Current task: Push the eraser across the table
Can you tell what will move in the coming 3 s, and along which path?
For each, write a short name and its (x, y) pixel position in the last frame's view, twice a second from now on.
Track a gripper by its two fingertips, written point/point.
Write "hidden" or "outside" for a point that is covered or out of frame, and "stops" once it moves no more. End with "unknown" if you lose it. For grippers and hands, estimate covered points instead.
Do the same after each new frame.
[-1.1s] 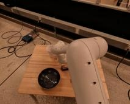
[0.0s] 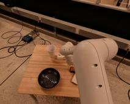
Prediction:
beige rectangular eraser: (77, 79) (78, 80) (80, 80) (82, 81) (83, 81) stops
robot's right gripper: (70, 70)/(79, 70) (74, 72)/(84, 73) (78, 74)/(88, 75) (81, 74)/(92, 76) (84, 75)/(95, 77) (86, 75)/(96, 77) (86, 75)/(96, 77)

